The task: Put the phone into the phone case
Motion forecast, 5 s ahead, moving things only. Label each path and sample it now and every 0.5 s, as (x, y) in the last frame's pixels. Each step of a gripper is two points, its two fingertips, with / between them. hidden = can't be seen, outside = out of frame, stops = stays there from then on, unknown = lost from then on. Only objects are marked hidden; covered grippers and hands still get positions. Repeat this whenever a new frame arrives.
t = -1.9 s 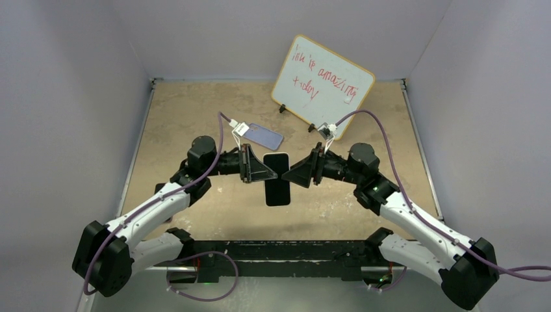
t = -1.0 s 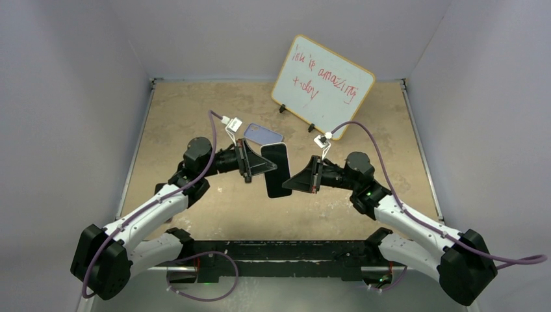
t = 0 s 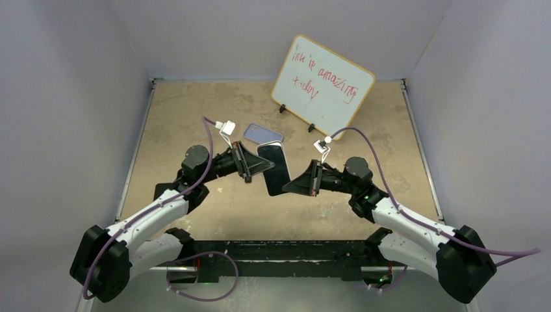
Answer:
phone in white case: (275, 168) (284, 183) (289, 188) stops
robot's left gripper: (273, 162)/(273, 163) (278, 176)/(279, 175) (295, 177)/(296, 176) (285, 181)/(292, 178) (261, 161)/(280, 161) (225, 171)/(247, 167) (195, 179)/(218, 168) (161, 198)/(177, 176) (146, 214)/(150, 190) (147, 206)/(148, 186) (149, 197)/(150, 178)
robot's right gripper: (283, 187)/(283, 187) (289, 179)/(298, 180) (294, 175)/(307, 178) (294, 175)/(307, 179) (296, 179)/(297, 179) (286, 177)/(286, 177) (285, 177)/(287, 178) (278, 164)/(295, 167) (280, 167)/(296, 169) stops

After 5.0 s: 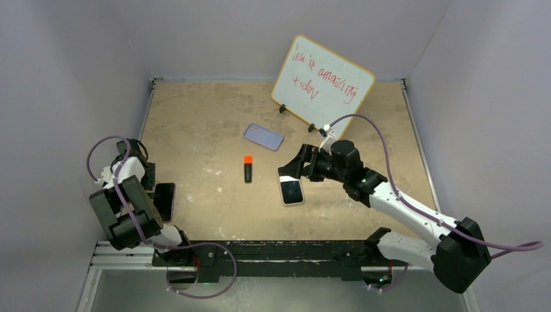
black phone with purple edge: (164, 203) (167, 203) (169, 206) (170, 214) (170, 214) (170, 214) (170, 212) (173, 209) (200, 196) (230, 197) (247, 200)
robot's left gripper: (150, 197)/(151, 178) (154, 192)/(156, 173) (174, 190)/(178, 171) (166, 203)/(173, 177) (155, 224)/(158, 198) (155, 230)/(156, 204) (159, 228)/(159, 203) (164, 217)/(169, 197) (190, 200)/(202, 184) (222, 196)/(236, 184) (238, 196)/(252, 185)
robot's right gripper: (282, 169)/(298, 171) (283, 168)/(299, 170) (283, 168)/(299, 170) (281, 168)/(298, 170) (279, 167)/(296, 169) (278, 169)/(294, 171) (278, 169)/(294, 171) (276, 169)/(291, 171) (276, 169)/(292, 171) (271, 180)/(283, 180) (257, 195)/(266, 194)

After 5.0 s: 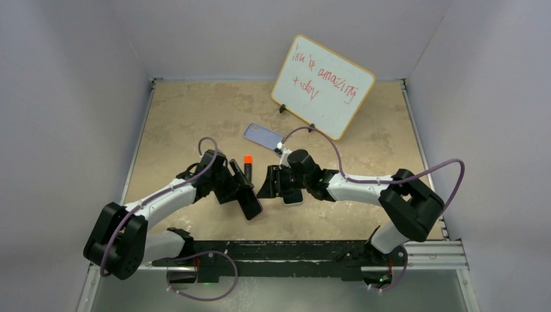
black phone with purple edge: (247, 200) (252, 195) (260, 189) (282, 168) (297, 169) (301, 172) (300, 173) (301, 171) (303, 169) (299, 169) (285, 175)
lavender phone case: (263, 136) (263, 136) (263, 136) (263, 136) (263, 136) (263, 136) (264, 136) (266, 136) (267, 135) (260, 149) (249, 196)
robot's left gripper: (238, 196)/(252, 185) (243, 192)/(256, 182) (243, 177)/(260, 167) (232, 147)/(246, 136) (236, 146)/(245, 138) (240, 140)/(246, 133) (244, 137)/(248, 133) (246, 137)/(247, 135) (250, 134)/(250, 133) (241, 128)/(242, 127) (235, 184)/(236, 184)
robot's right gripper: (258, 195)/(266, 194) (256, 198)/(259, 198) (265, 194)/(265, 194) (286, 176)/(286, 176) (298, 178)/(299, 178) (302, 181)/(302, 181) (301, 180)/(302, 181) (302, 179)/(302, 179) (304, 178)/(305, 178) (303, 175)/(303, 175) (288, 184)/(288, 184)

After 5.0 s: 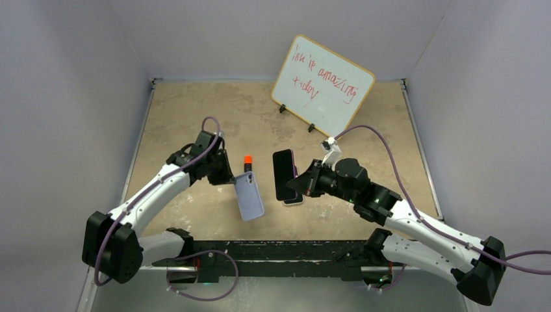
black phone with purple edge: (285, 175) (279, 187) (275, 195) (272, 205) (268, 211) (265, 212) stops
lavender phone case: (249, 196) (255, 219) (263, 215) stops
robot's left gripper: (234, 181)/(235, 180) (241, 202)/(242, 202) (246, 200)/(248, 199) (243, 199)/(251, 198) (242, 212)/(253, 210) (248, 212)/(258, 210) stops
robot's right gripper: (289, 183)/(289, 183) (282, 194)/(283, 194) (279, 202)/(280, 202) (276, 210)/(276, 210) (273, 216)/(273, 216) (270, 217)/(270, 217) (266, 220)/(266, 219) (269, 216)/(276, 215) (273, 211)/(277, 211) (271, 213)/(278, 213) (261, 213)/(275, 211)

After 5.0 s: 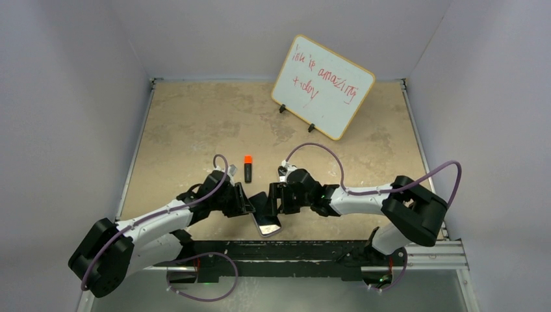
robot's right gripper: (262, 212)/(276, 211) (258, 212)/(271, 212) (256, 199)/(267, 200) (262, 205)/(276, 206) (259, 211)/(273, 212) (258, 209)/(269, 211) (261, 210)/(267, 211) (259, 210)/(267, 211) (257, 209)/(263, 211) stops

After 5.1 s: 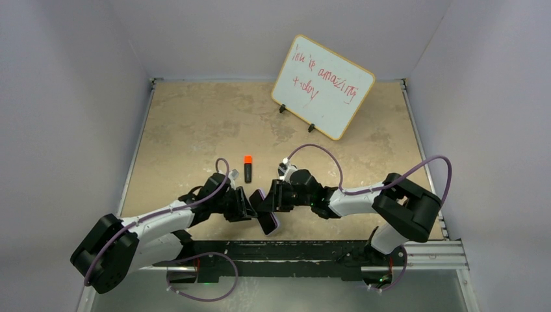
black phone with purple edge: (264, 212) (264, 213) (271, 197) (275, 188) (273, 189) (273, 190) (273, 190) (274, 192) (270, 201) (270, 209) (269, 212)
lavender phone case: (264, 212) (264, 213) (271, 197) (275, 188) (273, 189) (273, 190) (273, 190) (274, 192) (270, 201) (270, 209) (269, 212)
robot's left gripper: (251, 217)/(256, 215) (251, 216)/(257, 214) (253, 201)/(263, 199) (267, 186)/(272, 187) (270, 186)/(271, 186) (271, 186)/(271, 186) (270, 185)/(270, 185) (271, 187)/(271, 187) (269, 195)/(270, 196) (269, 205)/(269, 206) (269, 206)/(269, 207)
robot's right gripper: (258, 208)/(264, 208) (263, 210)/(265, 210) (269, 198)/(270, 198) (278, 183)/(278, 183) (274, 188)/(275, 188) (272, 195)/(278, 191) (275, 208)/(278, 205) (279, 210)/(279, 210) (279, 202)/(285, 200) (273, 192)/(282, 188) (272, 193)/(278, 190)

